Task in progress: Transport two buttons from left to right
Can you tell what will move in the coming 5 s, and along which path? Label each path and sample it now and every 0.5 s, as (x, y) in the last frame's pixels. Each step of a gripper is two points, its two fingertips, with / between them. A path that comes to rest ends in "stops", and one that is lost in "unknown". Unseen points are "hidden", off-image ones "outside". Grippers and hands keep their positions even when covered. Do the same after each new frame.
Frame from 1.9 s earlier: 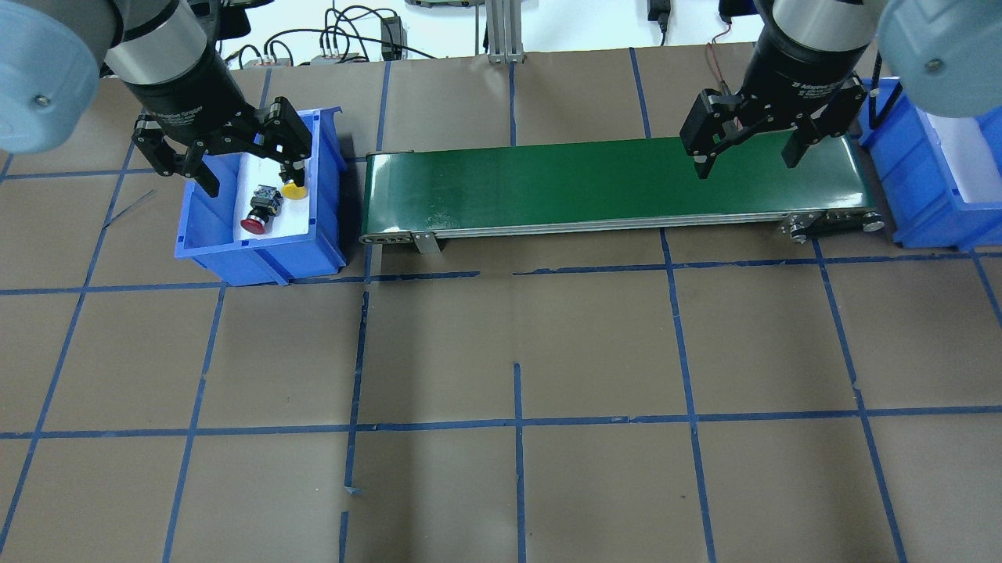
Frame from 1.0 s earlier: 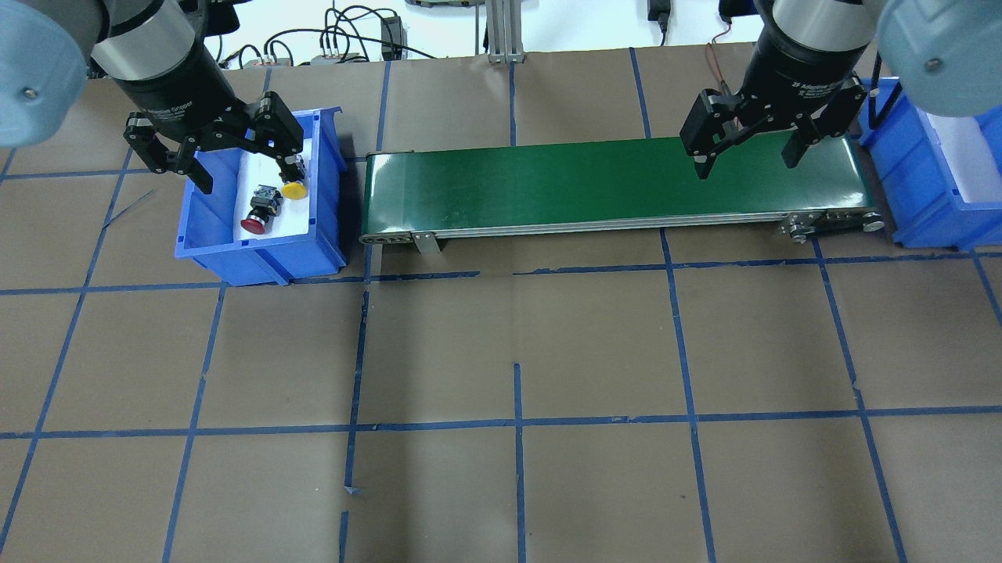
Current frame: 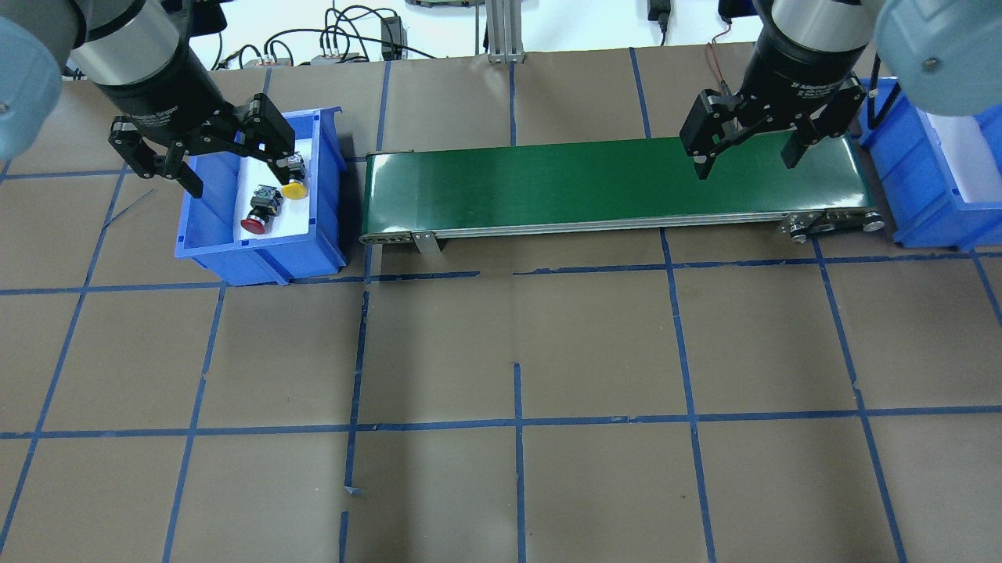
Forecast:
robot's left gripper: (202, 192)/(281, 179) (194, 183)/(272, 169) (193, 185)/(271, 171) (201, 176)/(275, 162) (235, 157)/(299, 147) (246, 141)/(305, 133) (238, 141)/(293, 135) (237, 153)/(287, 149) (248, 162)/(291, 160) (262, 168)/(298, 164) (265, 166)/(301, 161)
robot's right gripper: (702, 173)/(782, 164) (701, 173)/(782, 164) (715, 165)/(796, 153) (712, 153)/(792, 141) (702, 155)/(779, 144) (704, 158)/(781, 147) (709, 161)/(787, 149) (710, 159)/(789, 148) (710, 161)/(788, 149) stops

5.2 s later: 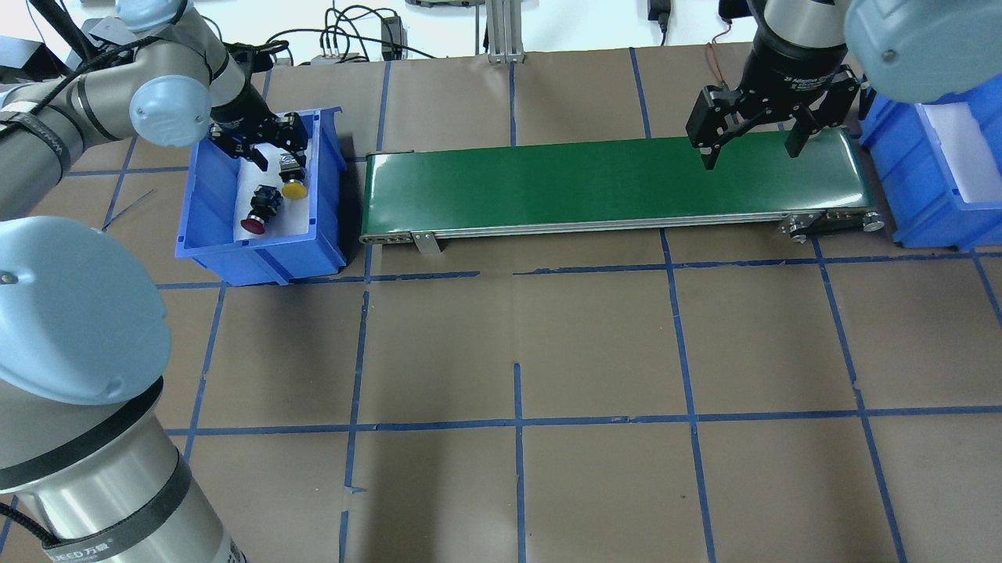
yellow push button: (293, 175) (293, 175) (286, 168) (278, 161) (278, 151) (288, 139) (319, 134) (413, 150) (443, 170) (455, 175) (464, 174)
robot's left gripper: (266, 165)/(302, 161) (270, 168)/(304, 163) (283, 171)/(304, 168) (277, 160)/(298, 158) (254, 141)/(277, 138) (261, 123)/(288, 118) (343, 132)/(370, 126) (418, 150)/(441, 144) (429, 163)/(453, 158) (392, 143)/(445, 128) (318, 116)/(373, 98)
robot's right gripper: (709, 165)/(786, 154) (711, 163)/(788, 152) (715, 164)/(791, 153) (721, 160)/(798, 149) (725, 161)/(801, 151) (724, 162)/(799, 151) (723, 164)/(798, 154) (724, 160)/(799, 150) (727, 154)/(804, 143) (730, 130)/(809, 119) (739, 135)/(822, 122)

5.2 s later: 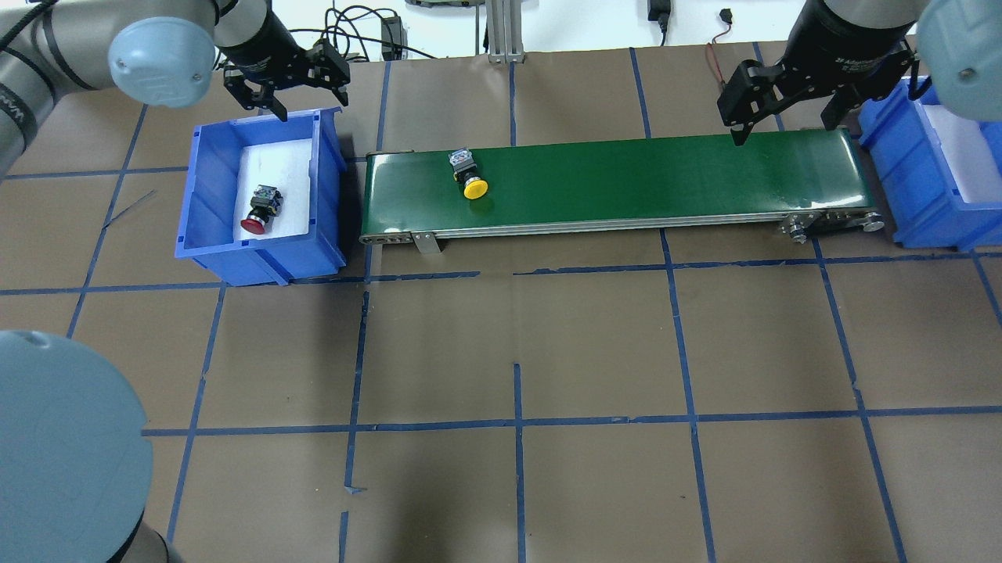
yellow push button: (468, 174) (477, 174) (485, 173) (494, 172) (502, 172) (511, 172) (520, 172) (529, 171) (537, 170) (546, 170) (554, 170)
red push button: (261, 210) (261, 210) (261, 210) (261, 210) (261, 210) (261, 210) (261, 210) (261, 210) (261, 209) (259, 204) (247, 193)
robot's left gripper: (290, 115)/(345, 100) (225, 129)/(281, 130) (231, 157)/(279, 161) (226, 179)/(266, 182) (235, 193)/(272, 195) (241, 197)/(274, 199) (245, 198)/(278, 200) (247, 198)/(280, 200) (251, 201)/(283, 203) (259, 200)/(284, 202) (245, 183)/(268, 185)
robot's right gripper: (739, 138)/(822, 125) (735, 152)/(817, 140) (727, 155)/(808, 149) (720, 154)/(801, 149) (719, 156)/(799, 150) (720, 158)/(800, 152) (720, 158)/(800, 152) (714, 156)/(792, 151) (665, 152)/(733, 144) (614, 148)/(673, 138) (574, 148)/(630, 137)

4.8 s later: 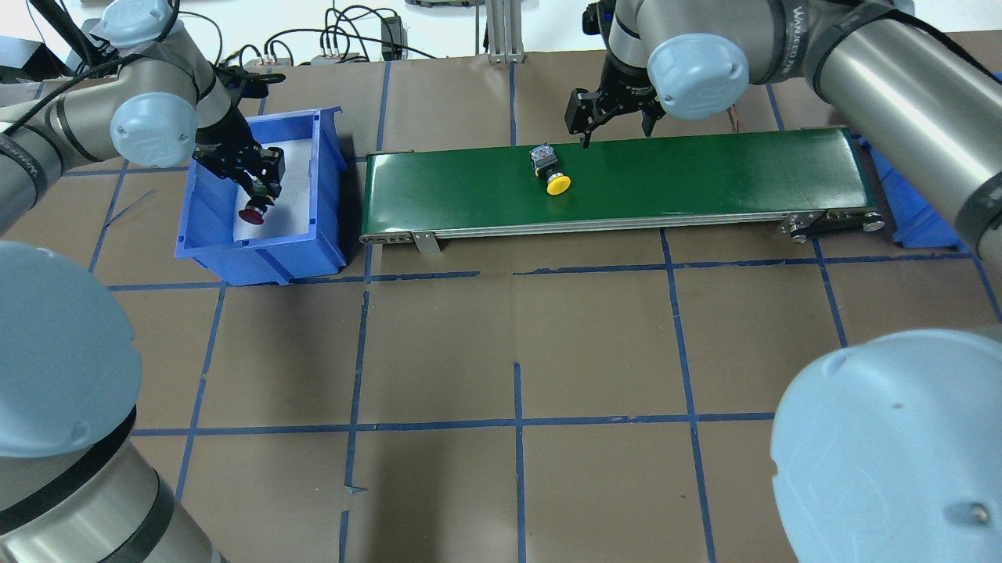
yellow push button: (551, 170) (559, 169) (569, 169) (578, 168) (587, 167) (601, 163) (654, 145) (780, 128) (918, 124) (1000, 139) hidden
red push button: (258, 200) (243, 181) (284, 154) (336, 157) (384, 164) (397, 171) (404, 169) (413, 169) (421, 168) (429, 167) (437, 167)
robot's left gripper: (255, 191)/(276, 193) (229, 172)/(254, 173) (279, 141)/(308, 140) (354, 138)/(380, 135) (373, 149)/(397, 147) (365, 155)/(409, 150) (325, 139)/(383, 132) (277, 141)/(344, 133) (217, 167)/(293, 154) stops
robot's right gripper: (587, 144)/(644, 133) (562, 154)/(617, 143) (551, 149)/(604, 138) (549, 148)/(601, 137) (556, 153)/(600, 143) (574, 149)/(595, 144) (616, 133)/(637, 127) (736, 106)/(757, 99) (880, 107)/(902, 99) (992, 133)/outside (1000, 140)/outside

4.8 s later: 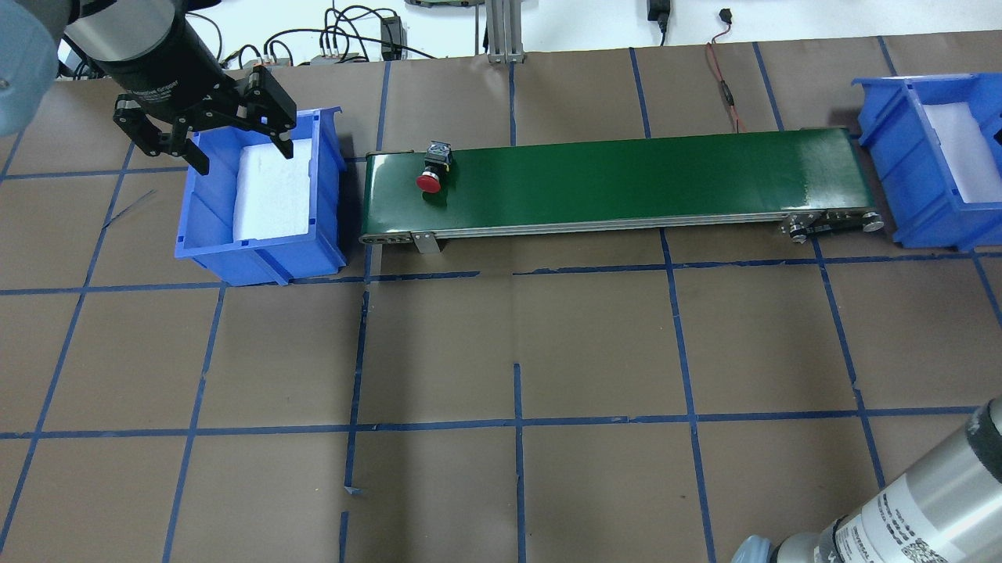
yellow push button: hidden (1000, 142) (999, 151) (990, 165) (980, 172) (974, 175) (972, 176) (967, 179) stops
red push button: (434, 167) (441, 167) (449, 167) (459, 166) (467, 166) (475, 166) (484, 166) (489, 165) (500, 164) (509, 164) (517, 164)
robot's left gripper: (211, 168)/(288, 153) (209, 167)/(286, 151) (206, 167)/(283, 152) (201, 165)/(278, 150) (186, 164)/(263, 146) (191, 171)/(269, 156) (179, 172)/(261, 166) (178, 202)/(262, 197) (177, 215)/(261, 209) (173, 237)/(258, 232) (145, 307)/(236, 306)
robot's right gripper: outside (994, 140)/outside (981, 141)/outside (962, 150)/(983, 143) (943, 156)/(963, 150) (938, 159)/(958, 153) (939, 160)/(959, 154) (936, 160)/(961, 153) (953, 143)/(979, 135) (981, 104)/outside (871, 69)/(900, 58)

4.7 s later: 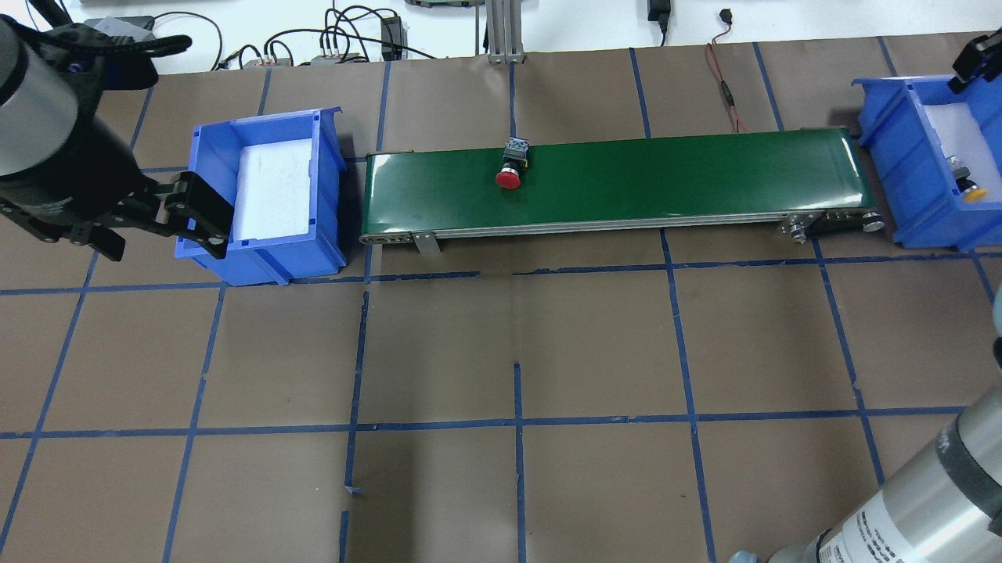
red push button: (512, 164) (519, 163) (527, 163) (537, 162) (544, 161) (550, 161) (560, 161) (567, 159) (572, 160) (581, 156) (644, 137)
robot's left gripper: (138, 251)/(230, 248) (164, 313)/(251, 312) (177, 288)/(258, 289) (164, 268)/(248, 266) (184, 237)/(260, 238) (182, 200)/(257, 202) (178, 181)/(253, 185) (180, 181)/(255, 184) (211, 158)/(284, 159) (228, 156)/(299, 155) (226, 155)/(297, 154)
robot's right gripper: (958, 88)/(987, 77) (828, 70)/(857, 61) (716, 91)/(751, 88) (651, 110)/(686, 113) (606, 122)/(642, 126) (573, 130)/(609, 135) (557, 133)/(592, 138) (555, 135)/(589, 140) (559, 141)/(588, 145) (568, 137)/(590, 139) (592, 121)/(614, 122)

